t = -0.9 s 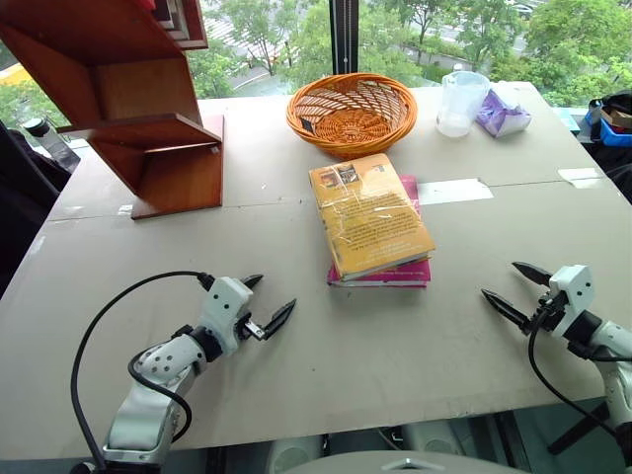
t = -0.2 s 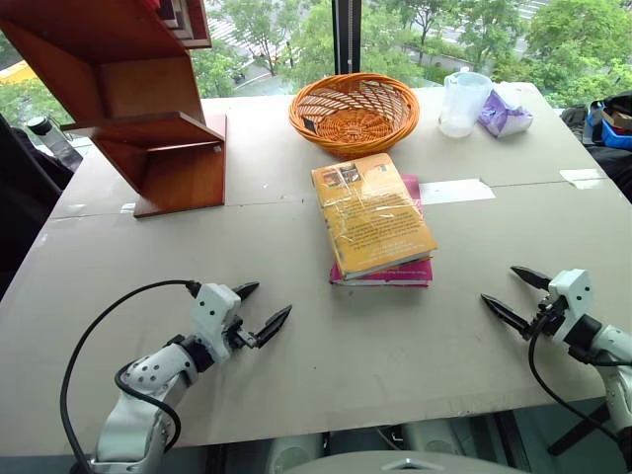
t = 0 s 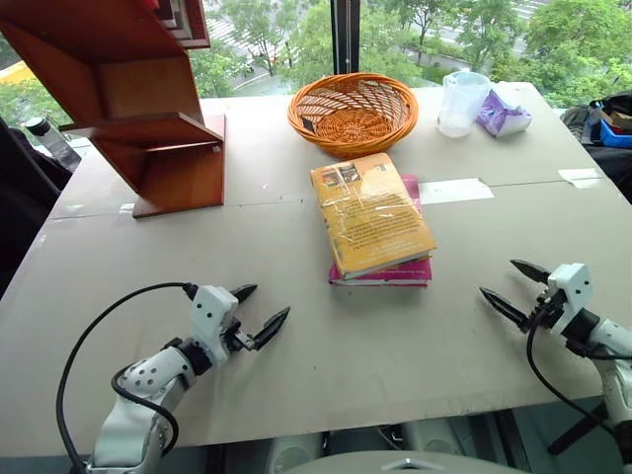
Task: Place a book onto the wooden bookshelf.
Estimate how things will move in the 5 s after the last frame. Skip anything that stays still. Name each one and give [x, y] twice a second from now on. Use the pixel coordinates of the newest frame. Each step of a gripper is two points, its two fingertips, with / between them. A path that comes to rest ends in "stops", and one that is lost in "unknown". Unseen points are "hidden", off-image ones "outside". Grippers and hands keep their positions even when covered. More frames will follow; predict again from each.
yellow book: [372, 213] [372, 213] [371, 213] [365, 213] [355, 218] [354, 219] [364, 218] [377, 218] [375, 191] [318, 93] [222, 38]
left gripper: [258, 284]/[290, 306] [236, 253]/[269, 279] [221, 240]/[252, 271] [214, 248]/[247, 279] [222, 254]/[254, 283] [273, 258]/[293, 269] [328, 228]/[323, 241] [356, 213]/[351, 232] [360, 200]/[355, 212] [292, 107]/[292, 125] [155, 15]/[166, 41]
right gripper: [479, 286]/[510, 260] [450, 208]/[477, 191] [419, 168]/[424, 156] [392, 172]/[393, 163] [388, 167]/[390, 160] [406, 171]/[416, 150] [449, 265]/[469, 219] [481, 301]/[516, 259] [488, 277]/[526, 236] [493, 229]/[524, 191] [481, 191]/[498, 151]

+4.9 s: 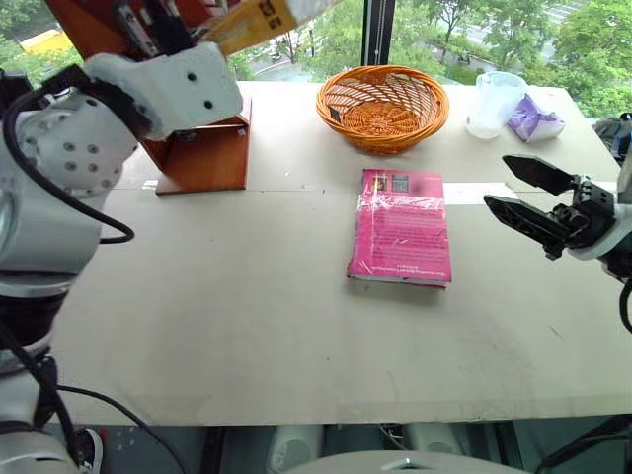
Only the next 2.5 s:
yellow book: [235, 26] [186, 72] [170, 78] [158, 82] [153, 82] [153, 87]
left gripper: [158, 0]/[170, 24] [148, 57]/[154, 87] [136, 61]/[142, 91] [103, 56]/[109, 95] [140, 103]/[158, 148] [260, 208]/[296, 235]
right gripper: [484, 197]/[502, 157] [472, 176]/[488, 135] [473, 169]/[488, 129] [473, 166]/[487, 127] [464, 197]/[482, 159] [458, 262]/[485, 229]

